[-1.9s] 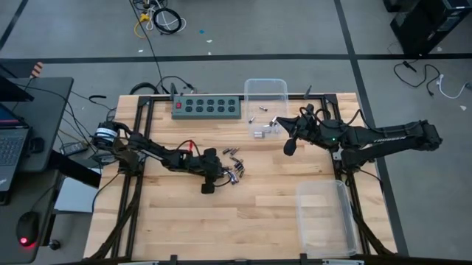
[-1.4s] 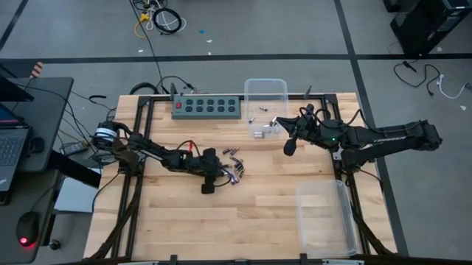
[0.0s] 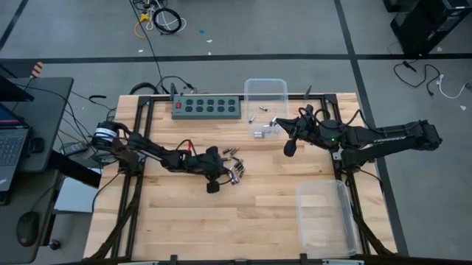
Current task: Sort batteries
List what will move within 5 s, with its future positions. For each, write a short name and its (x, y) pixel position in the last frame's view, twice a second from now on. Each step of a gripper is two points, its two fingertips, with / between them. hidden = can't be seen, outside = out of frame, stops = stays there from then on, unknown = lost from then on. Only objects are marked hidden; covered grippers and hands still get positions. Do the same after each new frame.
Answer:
robot's left gripper: (229, 171)/(229, 172) (231, 168)/(231, 169) (230, 169)/(231, 171) (231, 166)/(232, 170) (227, 165)/(228, 170) (227, 167)/(228, 167) (231, 164)/(231, 164) (236, 155)/(236, 155) (235, 147)/(235, 147) (224, 143)/(224, 143) (213, 134)/(213, 134)
robot's right gripper: (276, 121)/(276, 121) (276, 122)/(276, 122) (276, 122)/(276, 122) (276, 122)/(276, 122) (276, 122)/(276, 122) (276, 122)/(276, 122) (276, 122)/(276, 122) (277, 124)/(277, 124) (276, 118)/(276, 117) (256, 126)/(256, 126) (263, 150)/(263, 150)

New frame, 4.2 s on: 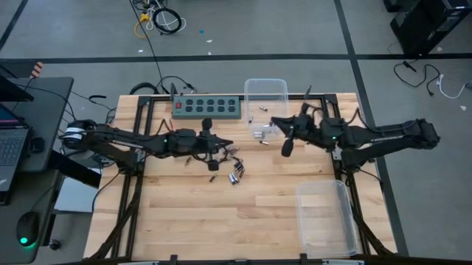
robot's left gripper: (233, 142)/(233, 142) (219, 141)/(219, 141) (213, 133)/(213, 133) (213, 130)/(213, 130) (203, 125)/(203, 125) (205, 130)/(205, 130) (207, 135)/(207, 135) stops
robot's right gripper: (270, 120)/(270, 120) (254, 135)/(254, 135) (266, 153)/(266, 153) (266, 148)/(266, 148) (267, 142)/(267, 142) (276, 148)/(276, 148) (262, 158)/(262, 158) (264, 145)/(264, 145) stops

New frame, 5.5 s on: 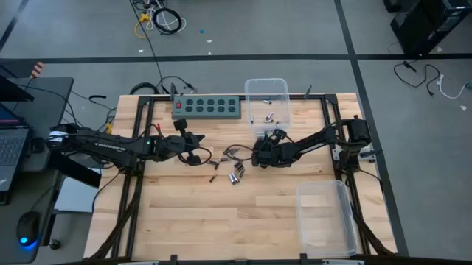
silver battery: (269, 116) (267, 114) (258, 108) (254, 104) stops
robot's right gripper: (265, 140)/(265, 140) (265, 139)/(265, 139) (258, 151)/(258, 151) (265, 138)/(265, 138) (261, 148)/(261, 148) (257, 155)/(257, 155) (252, 156)/(254, 153) (249, 163)/(253, 159) (251, 159)/(255, 156) (254, 162)/(259, 159) (259, 161)/(260, 160)

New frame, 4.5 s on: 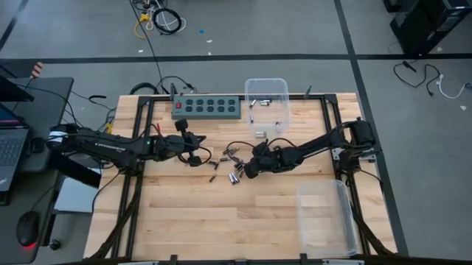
robot's left gripper: (206, 137)/(206, 137) (206, 137)/(206, 137) (206, 137)/(206, 137) (207, 138)/(207, 138) (207, 139)/(207, 139) (207, 139)/(207, 139) (209, 160)/(209, 160) (210, 159)/(210, 159) (216, 157)/(216, 157) (222, 155)/(222, 155) (222, 158)/(222, 158)
robot's right gripper: (254, 162)/(259, 159) (259, 161)/(260, 160) (256, 156)/(256, 156) (263, 124)/(263, 123) (276, 115)/(276, 115) (272, 114)/(275, 112) (265, 127)/(266, 122) (263, 150)/(264, 145) (248, 167)/(248, 162) (238, 182)/(238, 177) (236, 180)/(237, 175)

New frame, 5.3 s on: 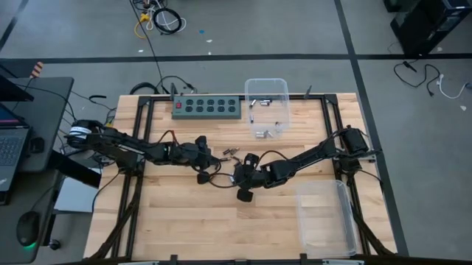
silver battery: (235, 177) (235, 177) hidden hidden hidden (236, 173) (247, 151) (268, 110) (274, 97) (276, 93) (275, 102)
silver battery: (232, 179) (232, 179) (230, 180) (223, 185) stops
robot's left gripper: (220, 161)/(220, 161) (220, 162)/(220, 163) (220, 162)/(220, 162) (219, 171)/(219, 171) (213, 189)/(213, 189) (214, 187)/(214, 187) (219, 186)/(219, 186) (221, 179)/(221, 179) (223, 176)/(223, 176) (223, 172)/(223, 172) (226, 167)/(226, 167)
robot's right gripper: (235, 179)/(236, 173) (237, 181)/(239, 174) (237, 183)/(239, 177) (238, 183)/(239, 179) (238, 182)/(238, 180) (237, 178)/(238, 176) (247, 156)/(247, 155) (270, 110)/(270, 109) (275, 98)/(276, 97) (275, 96)/(277, 95) (274, 96)/(278, 94)

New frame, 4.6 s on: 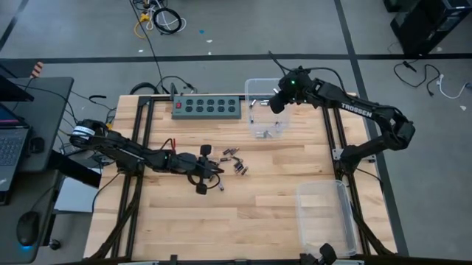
silver battery: (277, 92) (275, 105) (274, 118) stops
robot's left gripper: (224, 171)/(224, 171) (226, 167)/(226, 167) (227, 164)/(227, 164) (225, 165)/(225, 165) (226, 165)/(226, 165) (225, 165)/(225, 165) (212, 195)/(212, 195) (217, 186)/(216, 189) (225, 182)/(223, 186) stops
robot's right gripper: (276, 95)/(278, 94) (274, 97)/(277, 95) (264, 83)/(266, 81) (261, 124)/(261, 124) (260, 142)/(260, 142) (260, 141)/(260, 141) (261, 146)/(261, 146) (260, 146)/(260, 146) (259, 138)/(259, 138) stops

